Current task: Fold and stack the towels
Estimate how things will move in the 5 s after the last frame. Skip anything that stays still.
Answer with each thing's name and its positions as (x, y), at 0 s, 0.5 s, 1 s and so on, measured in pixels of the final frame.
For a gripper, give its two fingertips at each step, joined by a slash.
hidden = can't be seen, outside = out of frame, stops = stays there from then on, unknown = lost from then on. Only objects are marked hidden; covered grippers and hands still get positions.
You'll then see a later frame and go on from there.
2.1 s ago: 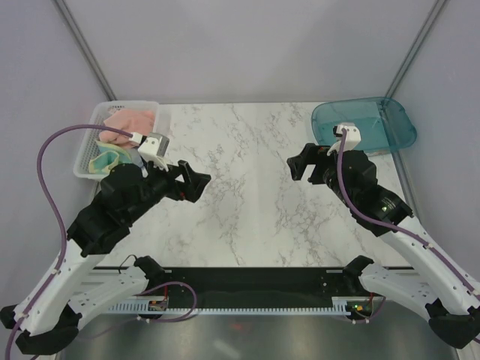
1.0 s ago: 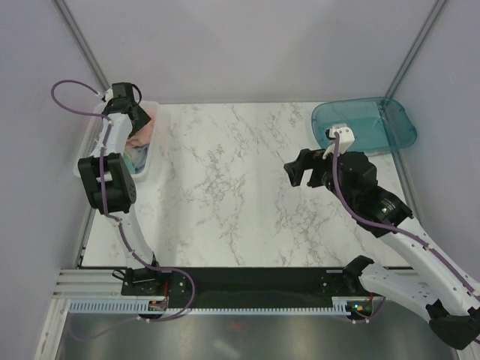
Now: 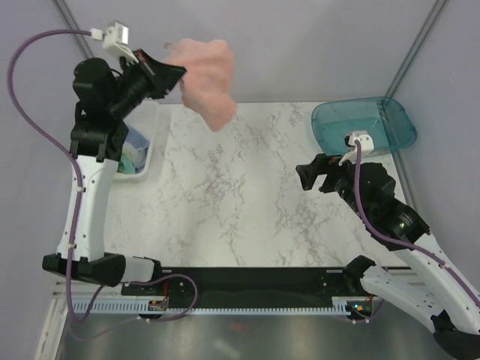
pink towel: (205, 79) (228, 142) (251, 205) (253, 210) (253, 210) (279, 211) (298, 217) (296, 220) stops
robot's left gripper: (183, 68)/(183, 68) (234, 183)/(241, 182) (213, 194)/(229, 194) (227, 218)/(238, 217) (234, 219)/(234, 219) (253, 169)/(268, 168) (214, 185)/(233, 188) (225, 190)/(242, 194) (221, 189)/(238, 191) (215, 182)/(231, 181) (216, 185)/(232, 183)
robot's right gripper: (297, 166)/(323, 163) (291, 183)/(315, 181) (283, 228)/(298, 228) (276, 222)/(288, 221) (277, 220)/(282, 219) (285, 178)/(285, 178) (257, 182)/(257, 182) (257, 174)/(269, 175) (280, 200)/(288, 197) (273, 234)/(280, 229) (280, 239)/(287, 234)

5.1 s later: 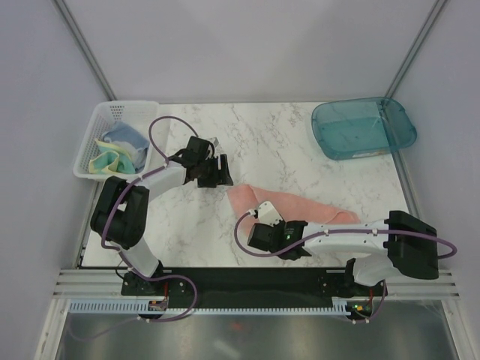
pink towel: (294, 220) (295, 218) (296, 217) (296, 216) (296, 216) (296, 216) (292, 197) (276, 150) (262, 144) (259, 154) (240, 165)
robot's left gripper: (216, 186)/(232, 184) (222, 175)/(237, 176) (228, 176)/(238, 180) (235, 182)/(244, 186) (238, 187)/(246, 191) (233, 192)/(239, 195) (231, 195)/(231, 195) (203, 81)/(203, 81) (173, 98)/(173, 98) (157, 120)/(157, 120) (131, 103)/(131, 103)
robot's right gripper: (280, 241)/(286, 237) (284, 205)/(284, 205) (299, 184)/(299, 184) (302, 184)/(302, 184) (304, 182)/(304, 182) (305, 185)/(305, 185) (304, 184)/(304, 184) (302, 88)/(302, 88) (331, 114)/(331, 114) (353, 102)/(353, 102) (395, 76)/(395, 76)

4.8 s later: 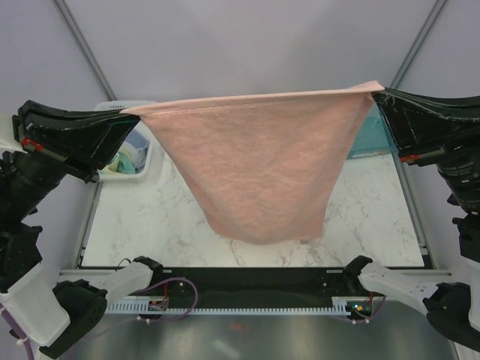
pink towel: (259, 158) (218, 172) (186, 195) (197, 193) (200, 193) (200, 193) (200, 193) (200, 193) (199, 202) (198, 210) (197, 211)
robot's left gripper: (138, 107)/(138, 107) (132, 63)/(132, 63) (188, 82)/(188, 82) (187, 93)/(187, 93) (191, 98)/(191, 98) (190, 102)/(190, 102) (189, 102)/(189, 102) (189, 103)/(189, 103) (194, 120)/(194, 120) (193, 147)/(193, 147) (190, 157)/(190, 157)
robot's right gripper: (378, 84)/(378, 84) (381, 28)/(381, 28) (240, 130)/(252, 121) (217, 169)/(225, 161) (227, 166)/(237, 157) (228, 166)/(232, 159) (227, 160)/(227, 157) (226, 157)/(225, 161) (229, 153)/(226, 156) (233, 177)/(235, 176) (219, 202)/(224, 200)

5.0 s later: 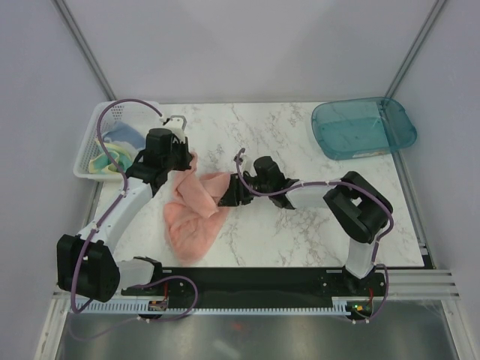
pink towel: (197, 211) (197, 211) (197, 211) (197, 211) (198, 210) (212, 190) (235, 158) (250, 160) (264, 169) (251, 142) (256, 136)
robot's left gripper: (190, 157)/(190, 157) (191, 156)/(191, 156) (192, 156)/(192, 156) (192, 157)/(192, 157) (192, 156)/(192, 156) (191, 120)/(191, 120) (164, 103)/(164, 103) (166, 85)/(166, 85) (162, 115)/(162, 115) (177, 39)/(177, 39) (155, 59)/(155, 59)
robot's right gripper: (219, 204)/(225, 202) (213, 203)/(219, 204) (210, 208)/(216, 209) (208, 206)/(212, 208) (209, 208)/(209, 208) (234, 164)/(234, 164) (321, 105)/(321, 105) (334, 78)/(334, 78) (370, 100)/(370, 100) (312, 24)/(312, 24) (354, 32)/(354, 32)

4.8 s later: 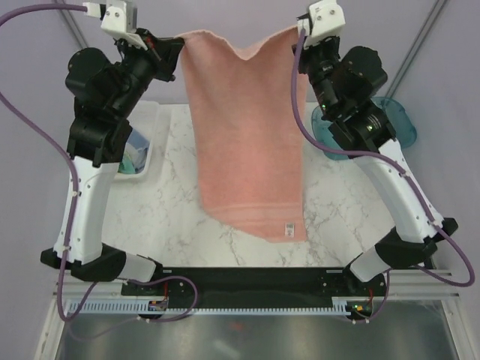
pink towel: (249, 137) (265, 135) (255, 148) (252, 150) (250, 149) (249, 151) (251, 160) (253, 169) (253, 174) (253, 176) (253, 178)
robot's left gripper: (181, 38)/(181, 38) (150, 105)/(150, 105) (138, 74)/(138, 74) (183, 45)/(183, 45) (198, 52)/(198, 52) (205, 102)/(205, 102) (209, 140)/(209, 140) (211, 175)/(211, 175) (206, 170)/(206, 170) (202, 154)/(202, 154) (210, 200)/(210, 200)
robot's right gripper: (303, 23)/(303, 23) (377, 76)/(377, 76) (369, 41)/(369, 41) (296, 37)/(296, 37) (289, 51)/(289, 51) (288, 92)/(288, 92) (295, 134)/(295, 134) (293, 162)/(293, 162) (298, 148)/(298, 148) (300, 128)/(300, 128) (302, 188)/(302, 188)

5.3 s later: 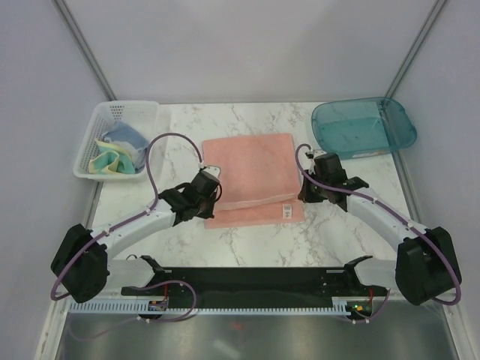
robot's left gripper: (209, 210)/(209, 210) (199, 187)/(199, 187) (200, 214)/(200, 214) (194, 222)/(202, 222) (194, 208)/(208, 207) (192, 227)/(207, 227) (192, 229)/(206, 227) (191, 229)/(205, 226) (201, 226)/(206, 225) stops
robot's right gripper: (300, 197)/(300, 197) (297, 185)/(297, 185) (295, 212)/(295, 212) (293, 219)/(296, 219) (292, 205)/(301, 206) (295, 220)/(302, 222) (300, 225)/(303, 227) (301, 224)/(301, 224) (300, 220)/(300, 220) stops

